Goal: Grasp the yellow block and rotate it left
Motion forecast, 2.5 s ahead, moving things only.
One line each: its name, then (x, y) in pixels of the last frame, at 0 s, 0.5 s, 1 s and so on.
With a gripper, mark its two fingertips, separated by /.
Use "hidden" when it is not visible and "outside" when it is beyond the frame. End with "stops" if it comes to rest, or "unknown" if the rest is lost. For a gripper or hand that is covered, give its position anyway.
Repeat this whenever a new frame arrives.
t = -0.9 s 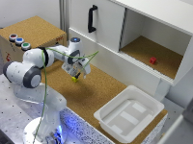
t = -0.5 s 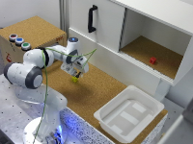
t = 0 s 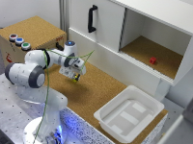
gripper: (79, 75)/(70, 71) (80, 77)/(72, 74) (79, 76)/(75, 74) (77, 71)/(74, 70) (73, 70)/(69, 71) (72, 73)/(70, 74)

